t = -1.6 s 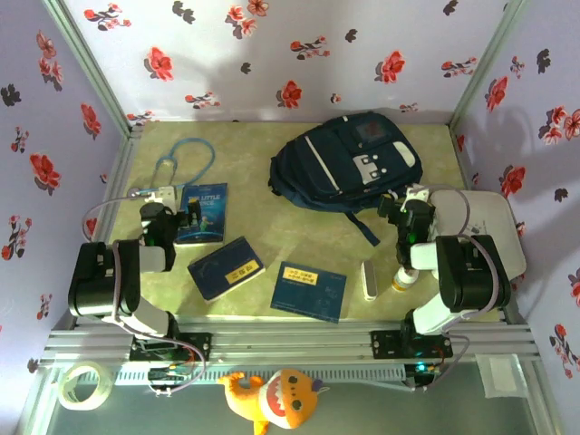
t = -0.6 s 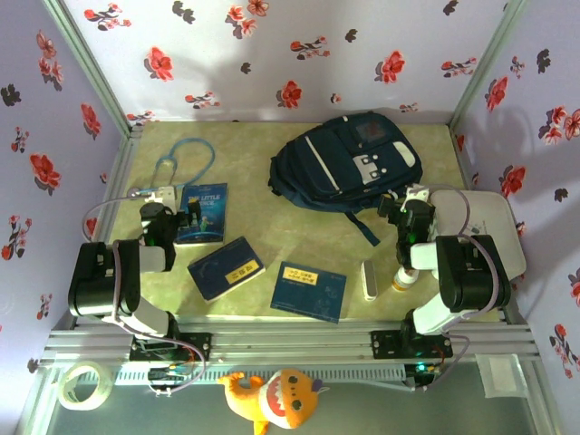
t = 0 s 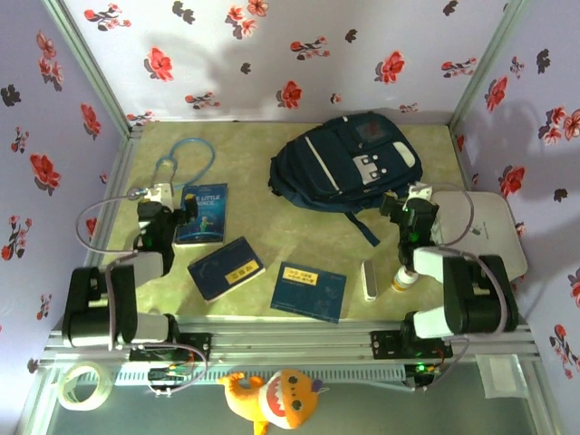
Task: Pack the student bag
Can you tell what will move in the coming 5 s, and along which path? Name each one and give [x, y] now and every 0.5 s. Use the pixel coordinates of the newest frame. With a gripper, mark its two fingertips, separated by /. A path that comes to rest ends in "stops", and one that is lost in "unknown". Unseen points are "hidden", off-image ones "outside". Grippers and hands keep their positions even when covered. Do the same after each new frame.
navy blue backpack: [345, 163] [345, 163] [343, 164] [329, 168] [316, 172] [308, 173] [306, 173] [306, 173] [299, 169] [296, 167] [295, 166]
robot's left gripper: [155, 198]/[188, 195] [186, 162]/[213, 152] [278, 165]/[300, 159] [291, 172]/[311, 165] [263, 201]/[284, 191] [250, 191]/[277, 187] [254, 201]/[283, 199] [256, 195]/[285, 194] [285, 209]/[313, 213] [283, 207]/[311, 207] [270, 204]/[290, 193]
robot's right gripper: [392, 194]/[424, 201] [371, 165]/[399, 178] [349, 174]/[374, 189] [350, 183]/[374, 199] [329, 184]/[350, 198] [349, 178]/[368, 195] [340, 192]/[350, 208] [337, 197]/[339, 200] [333, 186]/[335, 188] [328, 182]/[329, 184] [321, 182]/[322, 184]

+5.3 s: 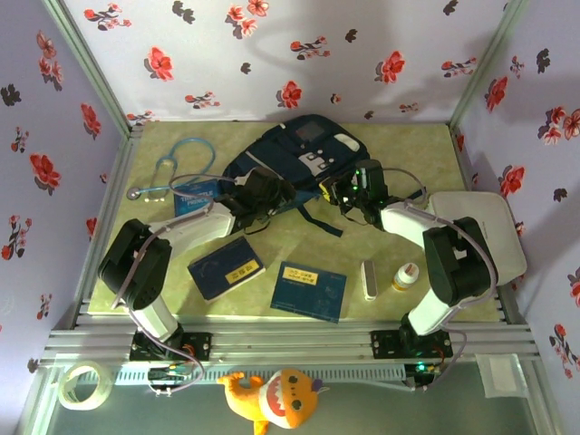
navy blue backpack: [295, 166] [296, 166] [296, 166] [297, 166] [305, 168] [308, 167] [317, 162] [320, 161] stops
robot's left gripper: [272, 206]/[288, 191] [267, 200]/[276, 189] [272, 194]/[272, 194] [270, 190]/[271, 190] [275, 196]/[289, 189] [292, 208]/[304, 206] [283, 184]/[298, 183] [304, 205]/[319, 210] [324, 190]/[333, 194] [325, 183]/[331, 185] [327, 182]/[335, 185]
robot's right gripper: [322, 186]/[322, 188] [323, 189]/[323, 191] [336, 183]/[339, 197] [335, 189]/[336, 192] [345, 173]/[345, 173] [347, 181]/[347, 182] [348, 181]/[348, 182] [348, 172]/[348, 173] stops

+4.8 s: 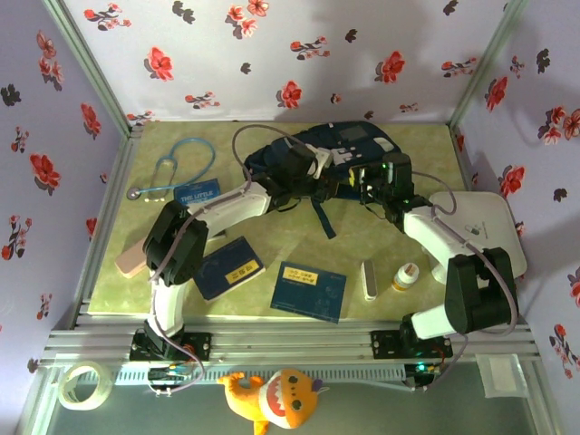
robot's left gripper: [326, 182]/[334, 185] [328, 182]/[335, 184] [314, 197]/[323, 201] [324, 184]/[330, 190] [327, 173]/[331, 177] [329, 174]/[329, 174] [329, 177]/[332, 181] [332, 173]/[334, 174] [331, 168]/[334, 171] [328, 164]/[330, 166] [326, 159]/[330, 161]
robot's right gripper: [350, 172]/[350, 173] [351, 172]/[351, 172] [350, 158]/[350, 159] stops

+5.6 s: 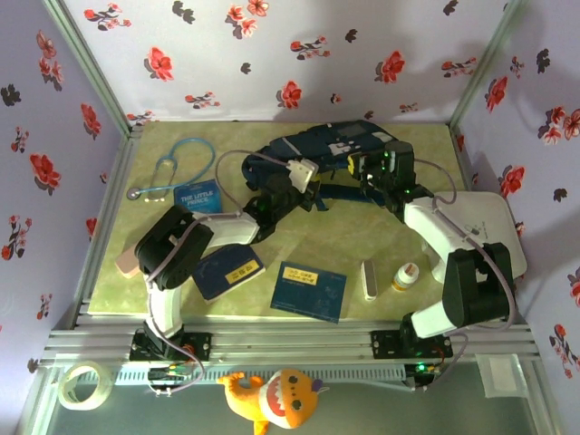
navy blue backpack: [324, 161] [322, 162] [321, 163] [320, 163] [320, 164] [320, 165] [326, 168] [322, 171] stops
robot's left gripper: [317, 176]/[317, 176] [294, 201]/[294, 201] [295, 200]/[295, 200] [314, 213]/[314, 213] [315, 214]/[315, 214] [310, 216]/[310, 216] [288, 213]/[288, 213] [299, 218]/[299, 218] [316, 225]/[316, 225] [317, 226]/[317, 226] [312, 229]/[312, 229]
robot's right gripper: [351, 159]/[351, 159] [349, 171]/[349, 172] [349, 165]/[349, 167] [367, 171]/[372, 188] [338, 188]/[344, 205] [339, 197]/[340, 200] [350, 195]/[351, 197] [346, 191]/[349, 194] [357, 187]/[365, 203] [338, 201]/[343, 212] [342, 212]/[343, 213]

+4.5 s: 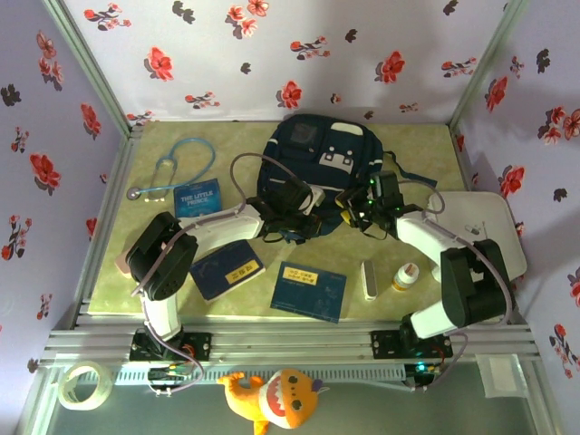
navy blue backpack: [319, 174] [322, 174] [324, 173] [329, 175] [332, 176] [333, 176] [333, 175] [327, 174] [326, 170] stops
robot's left gripper: [317, 226]/[317, 226] [312, 229]/[312, 229] [280, 218]/[280, 218] [302, 214]/[302, 214] [316, 224]/[316, 224] [320, 224]/[320, 224] [318, 225]/[318, 225] [294, 222]/[294, 222] [277, 201]/[277, 201] [268, 182]/[268, 182] [261, 174]/[266, 176]
robot's right gripper: [338, 201]/[343, 212] [343, 212]/[343, 213] [358, 201]/[359, 203] [372, 186]/[383, 205] [360, 202]/[370, 222] [351, 209]/[364, 236] [351, 218]/[356, 228] [351, 220]/[355, 227] [351, 214]/[355, 221] [350, 208]/[354, 216] [339, 208]/[344, 219]

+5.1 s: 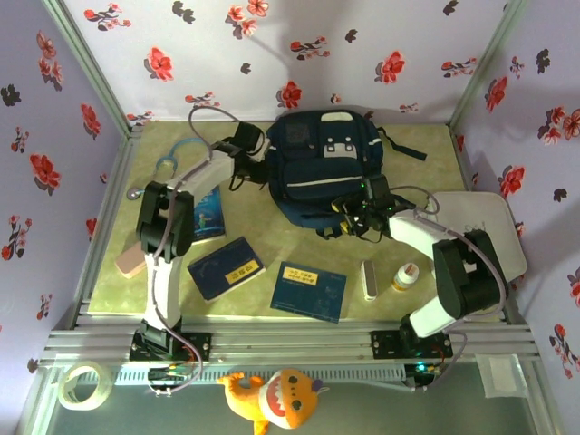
teal book with yellow label: [308, 292] [308, 292] [308, 292] [308, 292] [308, 292] [308, 292] [308, 287] [314, 269] [313, 270] [309, 271] [305, 273]
robot's left gripper: [255, 173]/[263, 175] [225, 183]/[251, 177] [232, 200]/[257, 189] [226, 202]/[253, 192] [208, 196]/[236, 184] [198, 202]/[226, 189] [198, 203]/[226, 190] [223, 222]/[248, 208] [267, 251]/[286, 245] [276, 257]/[287, 254] [275, 260]/[289, 255]
robot's right gripper: [335, 208]/[342, 221] [355, 195]/[370, 216] [348, 195]/[366, 211] [338, 199]/[362, 211] [297, 246]/[323, 241] [290, 272]/[313, 259] [299, 262]/[323, 253] [318, 239]/[343, 239] [327, 254]/[340, 255] [319, 259]/[328, 261] [316, 260]/[325, 263]

